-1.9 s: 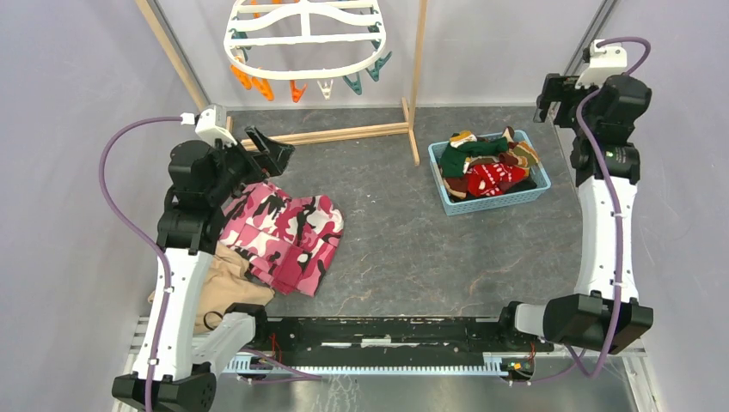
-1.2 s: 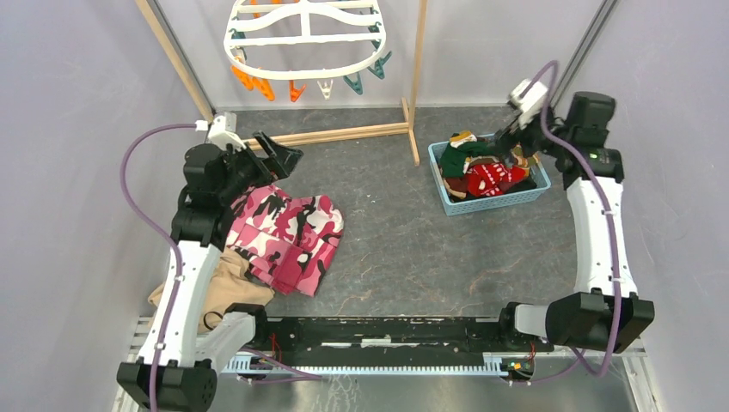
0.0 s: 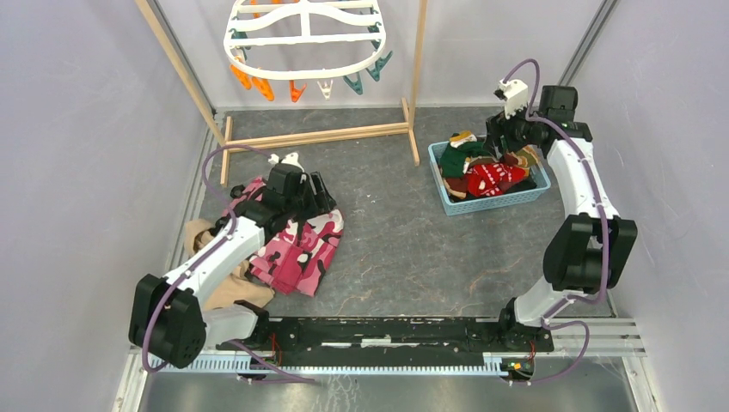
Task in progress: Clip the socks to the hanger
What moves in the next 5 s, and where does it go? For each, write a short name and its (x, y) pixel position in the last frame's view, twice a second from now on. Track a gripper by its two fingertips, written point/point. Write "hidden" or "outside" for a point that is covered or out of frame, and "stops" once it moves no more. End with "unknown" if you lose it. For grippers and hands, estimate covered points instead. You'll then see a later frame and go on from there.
green sock with yellow cuff: (477, 145) (477, 145) (477, 145) (477, 139) (467, 119) (424, 145) (411, 149) (403, 154) (399, 168) (395, 186) (370, 201)
robot's left gripper: (313, 209)/(334, 203) (308, 190)/(329, 184) (306, 193)/(326, 186) (307, 192)/(326, 185) (334, 185)/(347, 186) (362, 189)/(366, 180) (381, 186)/(379, 173) (389, 173)/(389, 173) (369, 169)/(369, 169) (367, 181)/(367, 181) (384, 185)/(384, 185)
robot's right gripper: (483, 146)/(503, 134) (488, 140)/(500, 134) (490, 149)/(500, 142) (493, 137)/(493, 137) (486, 104)/(486, 104) (431, 134)/(431, 134) (413, 136)/(413, 136) (412, 138)/(412, 138) (421, 155)/(421, 155) (425, 184)/(426, 171) (408, 206)/(400, 175)

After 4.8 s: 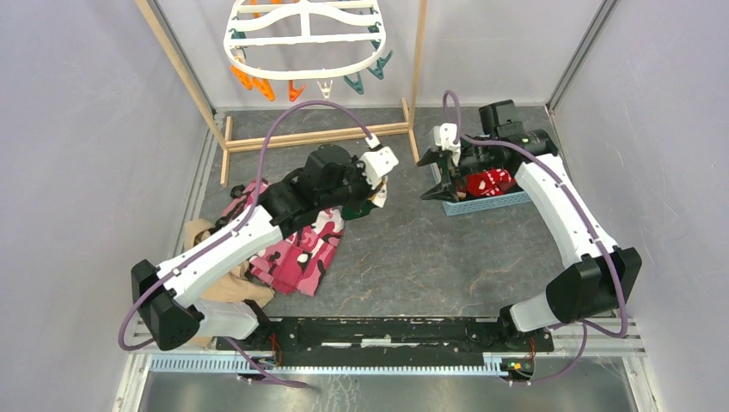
green sock with yellow cuff: (364, 201) (381, 199) (396, 198) (407, 201) (411, 202) (407, 208) (404, 210) (395, 214) (385, 219) (379, 220) (374, 219)
robot's left gripper: (378, 187)/(378, 187) (387, 184)/(387, 184) (389, 186)/(389, 186) (392, 186)/(392, 186) (360, 188)/(378, 212) (368, 185)/(383, 206) (381, 193)/(386, 201) (382, 200)/(382, 200) (375, 197)/(375, 197) (371, 195)/(371, 195) (370, 190)/(370, 190)
robot's right gripper: (420, 197)/(416, 166) (400, 202)/(393, 173) (397, 194)/(391, 168) (394, 183)/(394, 183) (405, 184)/(405, 184) (399, 192)/(399, 192) (396, 193)/(396, 193) (398, 197)/(394, 186) (389, 205)/(383, 191) (390, 205)/(384, 190) (384, 201)/(384, 201)

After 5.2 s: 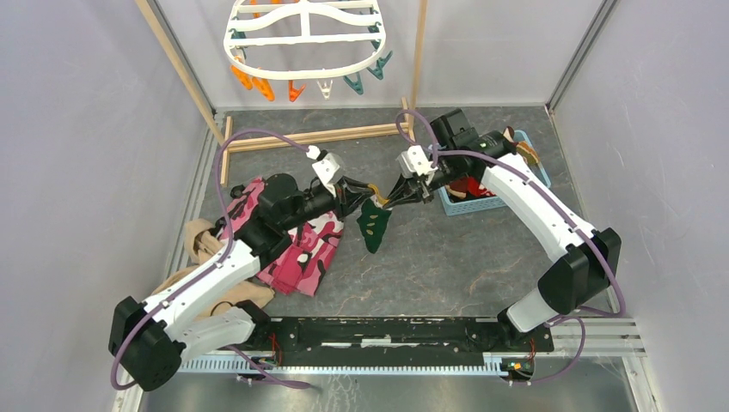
green sock with yellow cuff: (374, 221) (380, 220) (380, 211) (378, 205) (376, 203) (379, 204) (386, 207) (395, 217) stops
robot's left gripper: (372, 186)/(373, 188) (336, 167)/(361, 181) (310, 143)/(337, 144) (299, 101)/(318, 91) (323, 101)/(345, 98) (320, 104)/(342, 103) (307, 100)/(334, 98) (312, 109)/(337, 109) (317, 105)/(344, 104) (319, 93)/(345, 92) (318, 78)/(337, 77)
robot's right gripper: (382, 206)/(382, 206) (385, 199)/(385, 199) (385, 190)/(385, 190) (382, 182)/(382, 182) (381, 179)/(381, 179) (381, 178)/(381, 178) (389, 183)/(389, 183) (400, 196)/(400, 196) stops

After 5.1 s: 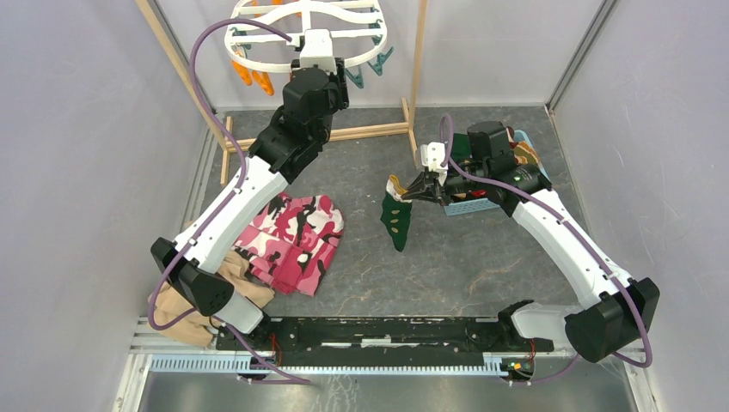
green sock with yellow cuff: (396, 213) (396, 213) (396, 213) (384, 199) (371, 185) (349, 155) (340, 138) (337, 137) (335, 131) stops
robot's left gripper: (319, 77)/(338, 76) (317, 74)/(339, 73) (320, 73)/(341, 73) (328, 74)/(336, 73) (331, 76)/(339, 76) (334, 76)/(341, 75) stops
robot's right gripper: (402, 194)/(402, 194) (402, 194)/(402, 194) (402, 194)/(402, 194) (402, 194)/(402, 194) (389, 178)/(389, 178) (354, 134)/(354, 134) (346, 117)/(346, 117) (343, 110)/(343, 110) (342, 103)/(342, 103) (345, 96)/(345, 96) (346, 93)/(346, 93)

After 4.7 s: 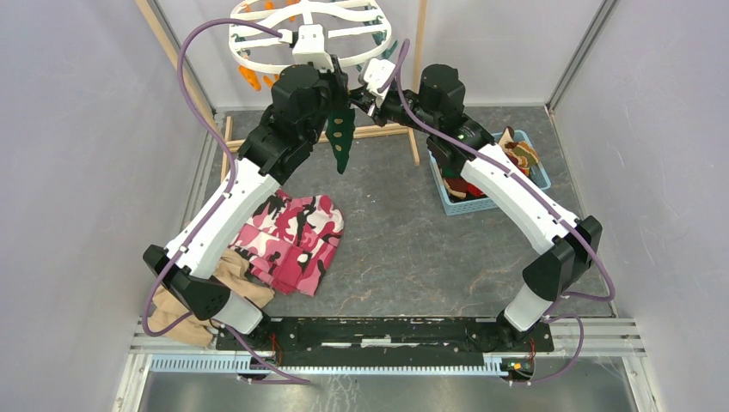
green sock with yellow cuff: (458, 155) (458, 155) (458, 155) (458, 155) (458, 155) (458, 155) (458, 155) (458, 155) (456, 155) (460, 150) (471, 149)
robot's left gripper: (337, 75)/(345, 75) (332, 75)/(349, 74) (321, 77)/(351, 74) (313, 81)/(344, 79) (305, 119)/(337, 124) (316, 210)/(343, 221) (306, 209)/(334, 219) stops
robot's right gripper: (345, 94)/(345, 94) (346, 92)/(346, 92) (347, 94)/(347, 94) (345, 104)/(350, 94) (382, 137)/(393, 104) (439, 178)/(452, 148) (460, 153)/(482, 134) (451, 145)/(469, 137) (459, 146)/(465, 144) (467, 137)/(469, 136) (487, 133)/(489, 132)

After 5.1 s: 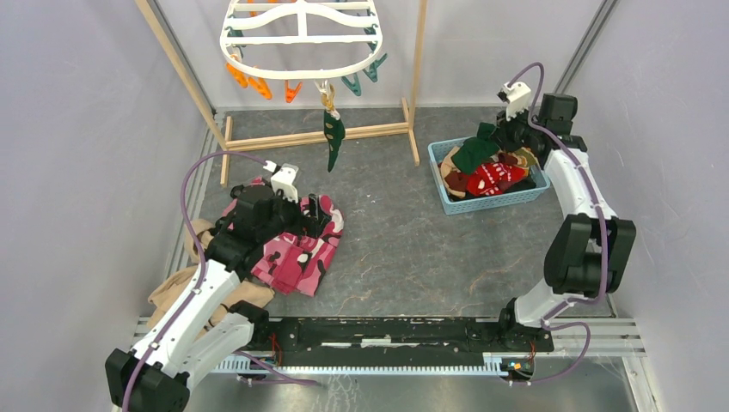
green sock with yellow cuff: (475, 149) (482, 158) (484, 159) (480, 161) (476, 164) (478, 163) (487, 155) (475, 160) (426, 195) (411, 205) (406, 211)
robot's left gripper: (302, 208)/(329, 216) (302, 207)/(329, 216) (302, 207)/(329, 216) (302, 207)/(329, 216) (301, 207)/(328, 215) (301, 207)/(328, 215) (306, 207)/(332, 216) (339, 213)/(353, 225) (388, 227)/(394, 238) (397, 230)/(406, 237) (406, 222)/(413, 232)
robot's right gripper: (491, 137)/(493, 136) (504, 158)/(510, 155) (519, 153)/(539, 144) (490, 158)/(508, 141) (466, 164)/(481, 150) (476, 159)/(477, 158) (506, 142)/(507, 141) (484, 144)/(484, 144) (433, 185)/(433, 184) (416, 195)/(416, 195) (412, 199)/(412, 199)

